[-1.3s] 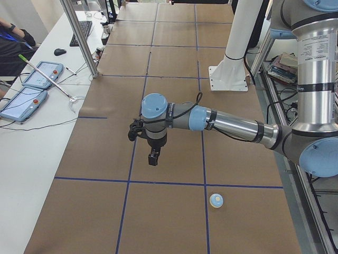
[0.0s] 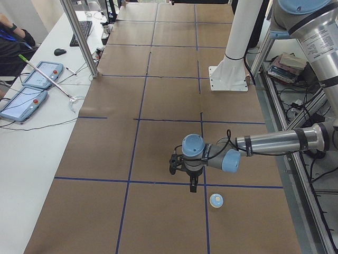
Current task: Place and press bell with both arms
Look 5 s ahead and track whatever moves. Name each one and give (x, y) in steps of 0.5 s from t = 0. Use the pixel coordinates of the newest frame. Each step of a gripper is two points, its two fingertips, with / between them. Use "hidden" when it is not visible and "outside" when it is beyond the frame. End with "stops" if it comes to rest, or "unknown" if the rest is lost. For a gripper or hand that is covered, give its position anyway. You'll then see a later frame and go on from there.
small blue bell: (216, 201) (216, 201) (216, 201) (216, 201) (216, 201) (216, 201) (216, 201) (215, 199) (214, 197) (209, 190) (196, 174)
robot's left gripper: (193, 189)/(195, 172) (204, 200)/(206, 183) (209, 204)/(211, 187) (212, 207)/(214, 190) (213, 208)/(216, 191) (213, 209)/(216, 192) (214, 209)/(216, 192) (215, 210)/(217, 193) (216, 208)/(217, 196) (209, 196)/(211, 184) (195, 180)/(198, 169)

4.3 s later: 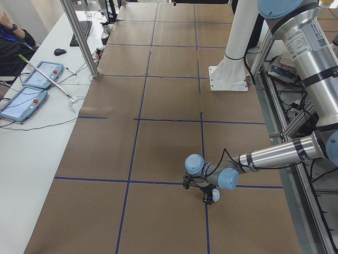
small blue bell: (213, 195) (200, 179) (187, 160) (170, 133) (154, 106) (154, 94) (154, 81) (155, 76) stops
robot's left gripper: (212, 202)/(214, 190) (200, 185)/(203, 173) (182, 168)/(186, 157) (159, 140)/(162, 130) (153, 112)/(155, 104) (153, 96)/(154, 90) (153, 85)/(153, 80) (158, 78)/(158, 72) stops

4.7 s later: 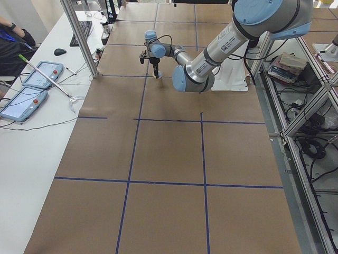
robot's left gripper: (157, 79)/(157, 74) (157, 79)/(157, 74) (156, 79)/(156, 72) (151, 76)/(151, 69) (144, 89)/(146, 80) (136, 115)/(141, 104) (132, 146)/(138, 132) (139, 168)/(144, 151) (142, 173)/(146, 156) stops
robot's right gripper: (175, 8)/(173, 5) (175, 8)/(173, 5) (174, 8)/(173, 4) (173, 8)/(171, 4) (172, 8)/(170, 4) (169, 8)/(166, 4) (164, 13)/(162, 9) (159, 21)/(158, 17) (160, 39)/(160, 34) (159, 57)/(160, 51) (157, 70)/(158, 66)

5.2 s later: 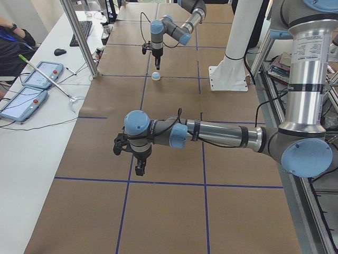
robot's left gripper: (142, 173)/(147, 155) (143, 173)/(147, 155) (143, 173)/(148, 155) (143, 173)/(148, 155) (143, 173)/(148, 155) (143, 173)/(148, 155) (144, 174)/(148, 156) (145, 176)/(149, 158) (147, 178)/(151, 160) (150, 180)/(153, 162) (156, 185)/(158, 167)
robot's right gripper: (157, 70)/(157, 69) (157, 71)/(157, 71) (156, 72)/(156, 72) (155, 73)/(155, 73) (155, 73)/(155, 73) (153, 72)/(153, 72) (150, 69)/(150, 69) (144, 57)/(144, 56) (142, 36)/(142, 31) (149, 13)/(147, 8) (162, 2)/outside

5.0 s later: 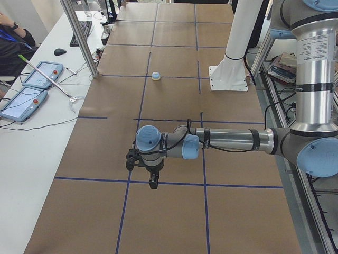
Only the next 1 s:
robot's left gripper: (156, 185)/(158, 167) (164, 191)/(166, 172) (167, 192)/(168, 173)
robot's right gripper: (162, 2)/outside (170, 4)/outside (170, 4)/outside

